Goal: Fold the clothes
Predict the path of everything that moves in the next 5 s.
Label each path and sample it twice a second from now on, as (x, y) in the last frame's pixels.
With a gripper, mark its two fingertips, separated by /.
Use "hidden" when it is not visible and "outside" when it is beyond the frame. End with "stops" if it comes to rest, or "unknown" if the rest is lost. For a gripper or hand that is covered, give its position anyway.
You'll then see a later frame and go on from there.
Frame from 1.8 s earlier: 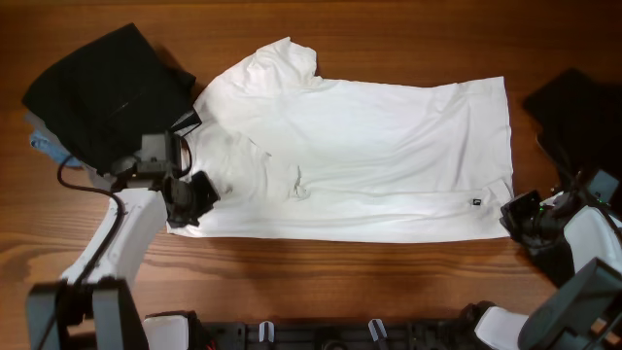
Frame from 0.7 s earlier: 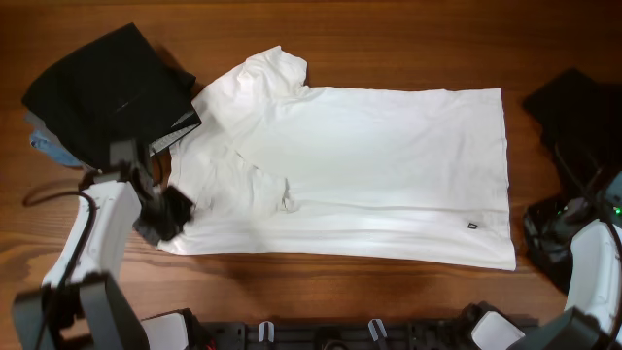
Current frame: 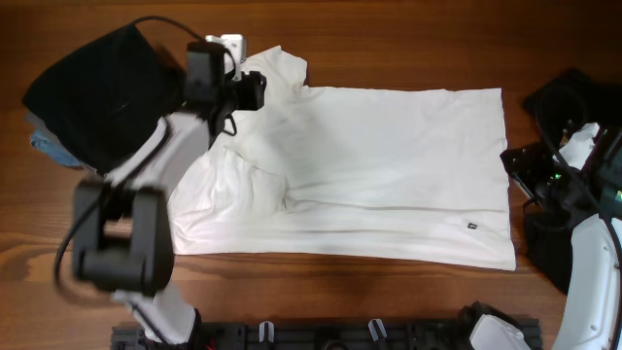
robot's left gripper: (244, 77)/(267, 78) (253, 44)/(284, 51) (269, 57)/(269, 57) (260, 50)/(260, 50) (254, 110)/(254, 110) (254, 109)/(254, 109) (255, 104)/(255, 104) (255, 104)/(255, 104) (255, 99)/(255, 99) (249, 84)/(249, 84) (241, 96)/(242, 96)
robot's right gripper: (502, 156)/(512, 167) (498, 162)/(508, 174) (501, 162)/(511, 173) (510, 109)/(524, 115) (485, 119)/(499, 126) (500, 80)/(516, 91) (482, 81)/(505, 91) (491, 82)/(503, 87) (499, 89)/(499, 90) (523, 76)/(523, 76) (542, 91)/(543, 91)

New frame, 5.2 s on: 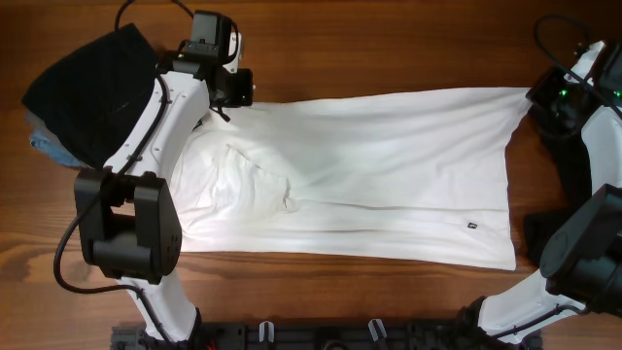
white t-shirt: (343, 175) (343, 187) (339, 199) (335, 210) (334, 211) (334, 211) (333, 210) (331, 209) (331, 209) (339, 208) (350, 206)
robot's left gripper: (237, 92)/(237, 92) (226, 120)/(226, 120) (216, 156)/(217, 156) (214, 185)/(214, 185) (203, 192)/(222, 190) (202, 188)/(222, 187) (193, 146)/(221, 143) (170, 140)/(195, 133) (175, 148)/(204, 140) (165, 133)/(198, 124) (169, 133)/(203, 124)
robot's right gripper: (536, 86)/(537, 87) (514, 109)/(515, 109) (518, 142)/(519, 142) (534, 181)/(535, 182) (535, 188)/(554, 201) (514, 155)/(534, 169) (501, 126)/(519, 141) (482, 147)/(499, 162) (498, 159)/(522, 179) (493, 190)/(495, 192) (530, 180)/(533, 182)

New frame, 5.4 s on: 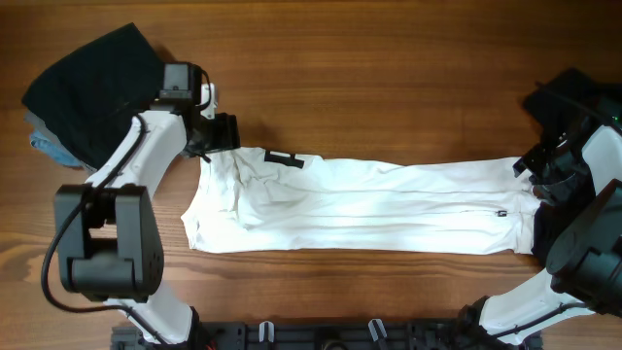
robot's left gripper: (209, 143)/(238, 138) (215, 158)/(215, 158) (202, 166)/(202, 166) (198, 145)/(198, 145) (228, 159)/(228, 159) (229, 186)/(235, 183) (217, 189)/(218, 188) (235, 176)/(247, 173) (260, 205)/(285, 211) (275, 222)/(276, 222) (250, 187)/(267, 190)
robot's right gripper: (519, 174)/(540, 195) (530, 160)/(551, 182) stops

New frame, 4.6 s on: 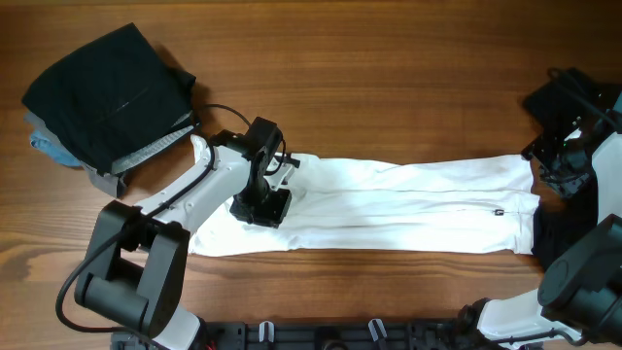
white t-shirt: (357, 204) (357, 204) (357, 204) (357, 204) (357, 204) (357, 204) (357, 204) (357, 204) (357, 204) (326, 204) (321, 204)
robot's left gripper: (277, 225)/(277, 225) (242, 181)/(259, 183) (249, 191)/(249, 191) (259, 200)/(259, 200) (279, 216)/(301, 223) (258, 202)/(258, 202) (211, 230)/(211, 230) (220, 188)/(220, 188) (225, 200)/(225, 200) (173, 201)/(173, 201) (167, 201)/(170, 197)
robot's right gripper: (526, 157)/(549, 180) (526, 157)/(549, 180) (526, 157)/(548, 180) (526, 157)/(548, 181) (526, 157)/(548, 181) (526, 157)/(548, 180) (525, 157)/(548, 180) (522, 151)/(547, 175) (508, 141)/(533, 163) (503, 148)/(533, 172) (482, 192)/(512, 215)

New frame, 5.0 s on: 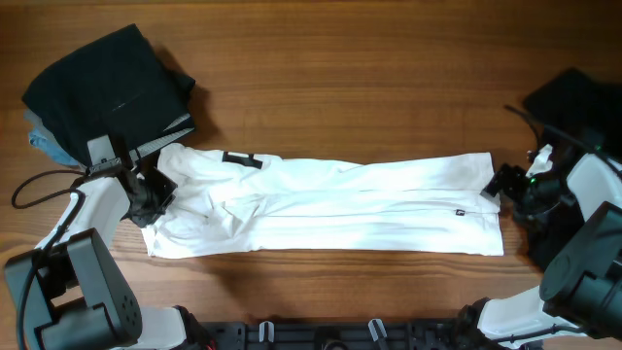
white t-shirt: (321, 204) (321, 204) (321, 204) (326, 202) (319, 201) (310, 201) (308, 201) stops
robot's left gripper: (167, 201)/(170, 197) (175, 200)/(187, 189) (165, 188)/(180, 176) stops
robot's right gripper: (482, 192)/(512, 215) (462, 185)/(481, 202) (465, 200)/(467, 201) (496, 178)/(498, 179) (449, 184)/(451, 185) (424, 181)/(443, 189) (445, 201)/(448, 203) (414, 182)/(421, 184) (429, 212)/(437, 216) (363, 189)/(370, 189) (395, 169)/(418, 178)

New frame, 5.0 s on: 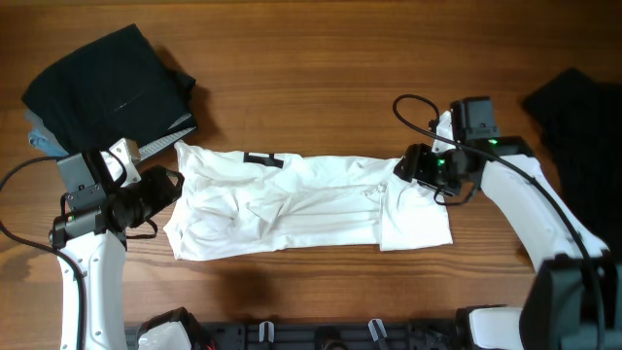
robot's right gripper: (395, 169)/(418, 178) (403, 173)/(411, 176) (391, 161)/(408, 164) (391, 172)/(407, 175) (403, 168)/(403, 168) (378, 161)/(386, 161) (409, 142)/(412, 143) (423, 164)/(427, 166) (421, 141)/(442, 147) (438, 152)/(454, 160) (439, 153)/(440, 154)

